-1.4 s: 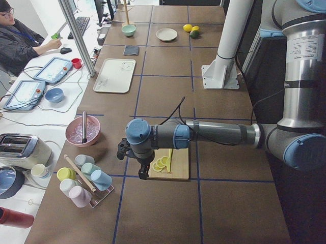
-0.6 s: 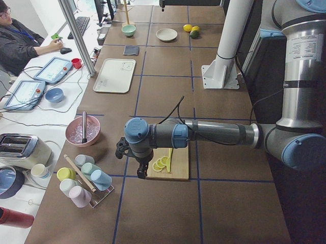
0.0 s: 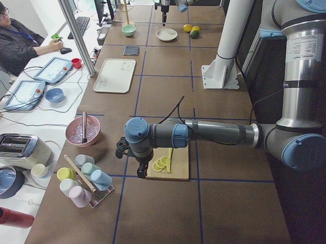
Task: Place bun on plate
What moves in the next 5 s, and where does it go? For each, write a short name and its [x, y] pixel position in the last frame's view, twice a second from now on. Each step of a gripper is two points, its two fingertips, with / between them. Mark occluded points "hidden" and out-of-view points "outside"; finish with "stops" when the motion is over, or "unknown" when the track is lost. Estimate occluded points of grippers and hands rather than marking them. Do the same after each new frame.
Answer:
round cream plate: [167, 35] [167, 35] [167, 36] [166, 39] [162, 50] [158, 61] [158, 69] [160, 75] stops
robot's right gripper: [164, 26]/[163, 23] [167, 32]/[166, 28] [167, 32]/[167, 31] [165, 33]/[165, 33] [157, 40]/[157, 40] [156, 55]/[156, 55] [161, 66]/[161, 66] [162, 68]/[163, 67] [155, 61]/[158, 58] [149, 43]/[150, 38] [152, 22]/[151, 17]

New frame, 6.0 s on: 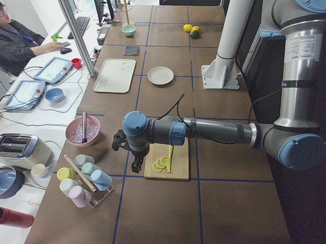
small white bun: hidden hidden hidden hidden [167, 128] [167, 128] [166, 124] [164, 107] [160, 86] [160, 78] [162, 75]
robot's left gripper: [139, 169]/[146, 152] [131, 159]/[140, 143] [140, 144]/[145, 129] [157, 134]/[158, 121] [164, 133]/[165, 122] [165, 133]/[166, 125] [166, 129]/[166, 125] [163, 108]/[163, 104] [159, 87]/[159, 84] [160, 76]/[160, 73] [163, 76]/[162, 72]

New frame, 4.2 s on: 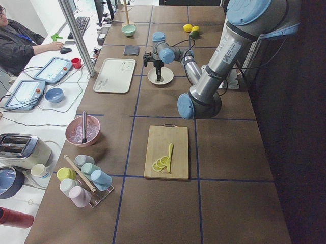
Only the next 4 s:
small white bun: [159, 79] [161, 77] [163, 74] stops
robot's left gripper: [159, 82]/[159, 79] [161, 75]/[161, 72] [163, 76]/[162, 71] [159, 80]/[160, 72] [145, 102]/[151, 92] [141, 144]/[146, 130] [147, 170]/[151, 152] [151, 177]/[153, 159] [151, 178]/[153, 159]

